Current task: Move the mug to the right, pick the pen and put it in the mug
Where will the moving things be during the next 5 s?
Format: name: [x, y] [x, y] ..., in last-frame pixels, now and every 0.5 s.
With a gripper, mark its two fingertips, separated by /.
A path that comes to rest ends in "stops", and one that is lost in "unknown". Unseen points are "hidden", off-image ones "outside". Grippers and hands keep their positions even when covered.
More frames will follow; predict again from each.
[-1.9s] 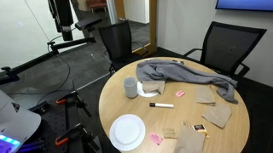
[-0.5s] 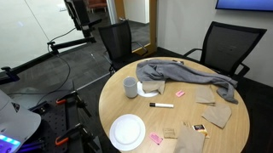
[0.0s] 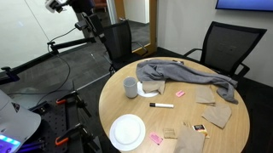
gripper: [105, 42]/[98, 36] [114, 55]/[107, 49] [120, 68]/[113, 61] [128, 77]/[120, 70] [132, 85]/[124, 78] [134, 90]/[126, 82] [134, 90]/[127, 82] [136, 88]/[129, 80] [140, 89]/[132, 82] [141, 91]/[135, 85] [139, 90]/[137, 88]

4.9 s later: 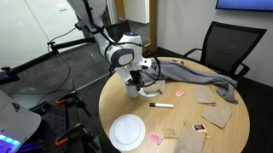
light gray mug: [132, 88] [133, 86] [134, 81] [139, 77] [150, 73] [165, 73] [177, 77] [185, 83] [187, 90] [188, 94] [187, 98]
gripper: [139, 90]/[137, 88] [138, 89]/[137, 88] [137, 86]/[136, 86] [144, 80]/[143, 79] [155, 77]/[155, 76] [171, 75]/[170, 74] [186, 81]/[184, 80] [192, 87]/[191, 86] [194, 96]/[193, 94] [194, 100]/[193, 99] [192, 104]/[191, 102]

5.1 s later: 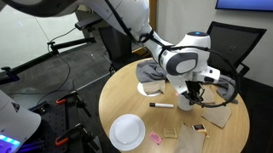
gripper: [192, 104]/[191, 103] [191, 106]/[190, 105] [191, 108]/[189, 105] [196, 108]/[189, 99] [198, 103]/[188, 91] [191, 98]/[181, 85] [170, 96]/[164, 82] [155, 95]/[152, 81] [151, 94]/[149, 82] [156, 100]/[155, 87] [160, 105]/[159, 92]

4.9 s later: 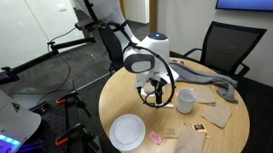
white marker pen with black cap: [161, 105] [161, 105] [161, 105] [161, 105] [161, 105] [161, 104] [157, 94] [155, 83] [151, 74] [154, 71] [160, 69]
gripper: [159, 103]/[158, 91] [163, 109]/[162, 96] [164, 111]/[163, 99] [165, 110]/[163, 100] [165, 107]/[165, 105] [164, 106]/[163, 104] [160, 96]/[159, 94] [160, 82]/[158, 80] [156, 72]/[154, 70] [156, 73]/[154, 71] [164, 70]/[163, 68]

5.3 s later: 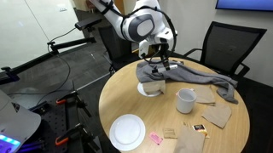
white marker pen with black cap: [165, 69] [172, 69] [181, 68] [188, 69] [191, 72] [191, 75] [191, 79] [191, 82] [192, 85] [191, 90] [185, 98]
gripper: [168, 69]/[168, 67] [175, 70]/[175, 67] [183, 68]/[184, 66] [190, 69]/[192, 66] [192, 72]/[194, 70] [191, 76]/[194, 73] [191, 78]/[194, 76] [193, 82]/[196, 80] [195, 86]/[197, 83] [192, 88]/[196, 84] [187, 89]/[197, 80]

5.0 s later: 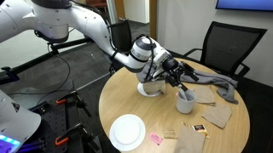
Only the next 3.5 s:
gripper: [187, 89]/[197, 80] [195, 79]/[206, 68] [199, 69]/[209, 58] [197, 66]/[202, 56] [185, 62]/[185, 53] [171, 60]/[167, 53] [156, 66]/[149, 59] unknown

